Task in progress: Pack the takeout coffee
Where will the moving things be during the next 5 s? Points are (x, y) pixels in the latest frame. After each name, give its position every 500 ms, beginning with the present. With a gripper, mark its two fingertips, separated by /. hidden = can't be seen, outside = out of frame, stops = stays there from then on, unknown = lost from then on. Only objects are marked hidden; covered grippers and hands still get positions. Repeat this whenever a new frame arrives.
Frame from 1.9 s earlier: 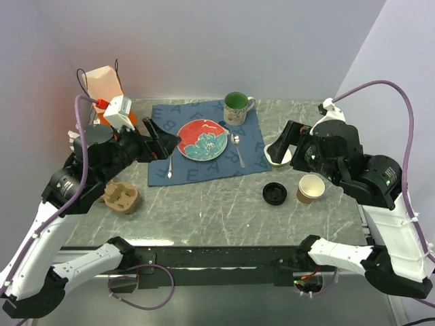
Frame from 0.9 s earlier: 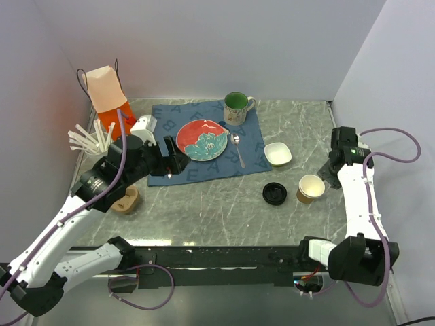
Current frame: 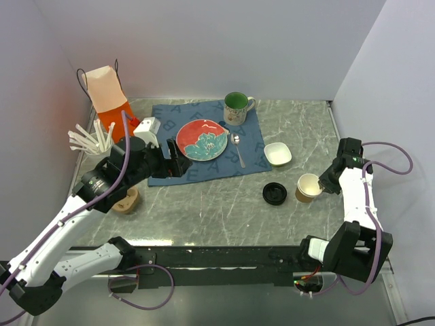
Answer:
inner brown paper cup: (309, 187) (310, 180) (308, 178) (308, 174) (277, 172) (257, 186) (255, 187) (255, 187) (256, 190) (254, 195) (253, 193)
outer brown paper cup: (308, 190) (310, 183) (307, 180) (306, 176) (275, 175) (255, 189) (253, 190) (253, 190) (255, 194) (253, 197) (252, 196)
robot's left gripper: (169, 161)/(191, 162) (169, 161)/(191, 162) (169, 161)/(191, 162) (182, 155)/(204, 156) (220, 167)/(231, 166) (230, 186)/(238, 185) (237, 191)/(245, 189) (237, 191)/(246, 189) (234, 195)/(243, 193) (232, 197)/(242, 196) (230, 200)/(240, 199)
robot's right gripper: (322, 188)/(324, 190) (324, 186)/(324, 186) (320, 185)/(320, 185) (320, 182)/(320, 182) (286, 180)/(286, 180) (271, 189)/(271, 189) (269, 190)/(269, 190) (269, 190)/(269, 190) (268, 191)/(268, 191) (266, 197)/(266, 197) (265, 195)/(265, 195)

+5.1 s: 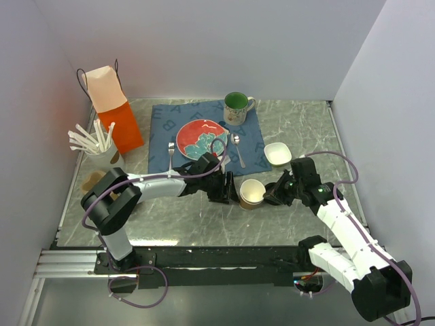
inner brown paper cup: (252, 193) (248, 189) (235, 190) (220, 196) (213, 206) stops
outer brown paper cup: (251, 196) (251, 194) (253, 193) (254, 192) (254, 192) (254, 192) (254, 190) (258, 175) (298, 169) (308, 178) (308, 178)
robot's left gripper: (228, 202)/(239, 202) (225, 203)/(237, 203) (213, 177)/(231, 176) (166, 165)/(189, 159) (160, 176)/(184, 170) (163, 174)/(188, 169) (165, 174)/(190, 170) stops
robot's right gripper: (264, 195)/(264, 195) (269, 192)/(269, 192) (272, 178)/(272, 178) (230, 196)/(230, 196) (225, 201)/(231, 202) (261, 183)/(268, 186) (264, 190)/(269, 191) (265, 173)/(265, 173) (316, 178)/(316, 178) (318, 180)/(324, 185) (294, 183)/(300, 187)

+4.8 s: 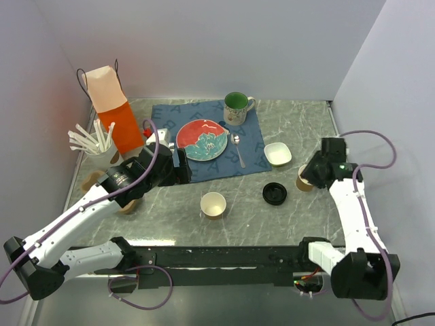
black cup lid: (275, 193) (275, 193) (275, 193) (275, 192) (275, 190) (265, 176) (255, 174) (245, 173) (241, 177) stops
robot's left gripper: (166, 175)/(190, 173) (165, 175)/(189, 173) (164, 175)/(188, 173) (165, 176)/(189, 174) (166, 171)/(190, 169) (185, 162)/(205, 161) (210, 162)/(220, 166) (212, 156)/(219, 169) (228, 163)/(232, 179) (235, 168)/(237, 174) (233, 169)/(233, 169)
robot's right gripper: (303, 177)/(309, 181) (285, 191)/(292, 194) (284, 193)/(290, 196) (285, 194)/(287, 195) (285, 195)/(286, 195) (269, 177)/(269, 177) (247, 167)/(247, 167) (244, 177)/(244, 177) (240, 182)/(240, 182) (238, 184)/(238, 184) (236, 184)/(239, 189)

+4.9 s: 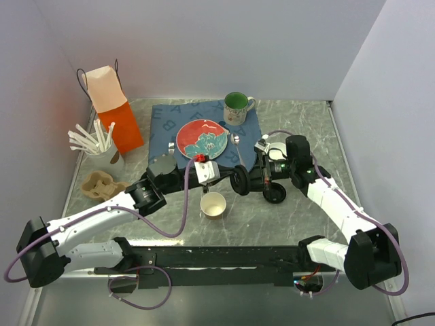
black cup lid: (240, 180) (229, 163) (216, 185) (214, 199) (214, 202) stops
robot's left gripper: (235, 171)/(235, 171) (219, 156)/(219, 156) (203, 187)/(203, 187) (205, 199)/(205, 199) (204, 201)/(204, 201) stops
robot's right gripper: (237, 187)/(237, 189) (249, 171)/(266, 178) (263, 174)/(284, 177) (263, 180)/(284, 183) (264, 181)/(285, 183) (256, 185)/(275, 186) (237, 191)/(247, 194) (228, 199)/(235, 201) (226, 196)/(231, 198) (224, 196)/(228, 198) (223, 188)/(227, 189)

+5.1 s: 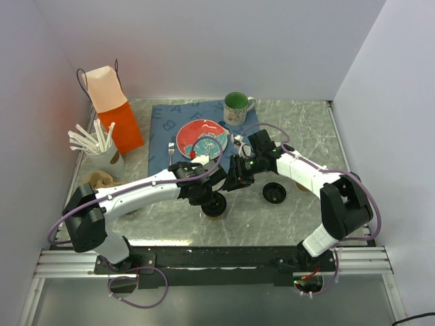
inner brown paper cup: (213, 206) (215, 206) (215, 206) (216, 206) (223, 206) (223, 206) (223, 206) (223, 206) (227, 205) (253, 206) (261, 208)
black cup lid: (213, 204) (215, 204) (215, 204) (216, 204) (223, 204) (223, 204) (223, 204) (223, 204) (227, 203) (253, 203) (261, 205)
robot's left gripper: (205, 204)/(205, 204) (205, 204)/(205, 204) (205, 205)/(205, 205) (206, 204)/(207, 204) (205, 199)/(219, 199) (185, 190)/(206, 185) (161, 192)/(184, 183) (147, 189)/(169, 178) (144, 190)/(166, 178) (143, 187)/(166, 176) (137, 166)/(159, 152)
robot's right gripper: (223, 189)/(227, 190) (222, 195)/(226, 196) (223, 197)/(224, 197) (222, 190)/(227, 191) (226, 189)/(233, 189) (230, 184)/(244, 183) (214, 197)/(234, 189) (215, 205)/(230, 197) (216, 204)/(233, 197) (246, 200)/(264, 199) (253, 200)/(276, 198)

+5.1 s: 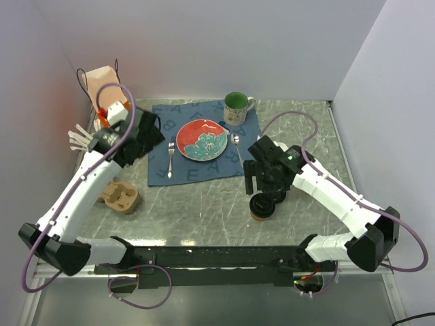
orange paper bag: (113, 110) (113, 110) (113, 110) (119, 107) (149, 96) (190, 157) (202, 185) (204, 191) (202, 190) (203, 189) (209, 186)
robot's left gripper: (133, 155)/(155, 138) (116, 102)/(136, 89) (114, 102)/(125, 96) (131, 94)/(131, 94) (157, 88)/(157, 88) (176, 159)/(176, 159) (179, 180)/(184, 186) (170, 170)/(185, 180) (142, 157)/(165, 159) (137, 153)/(160, 148) (109, 146)/(132, 133)
robot's right gripper: (250, 192)/(274, 191) (255, 194)/(280, 190) (257, 195)/(281, 190) (256, 192)/(280, 187) (249, 175)/(273, 170) (254, 167)/(278, 163) (253, 165)/(277, 162) (242, 150)/(262, 147) (229, 161)/(240, 159) (233, 167)/(233, 167) (241, 176)/(241, 176)

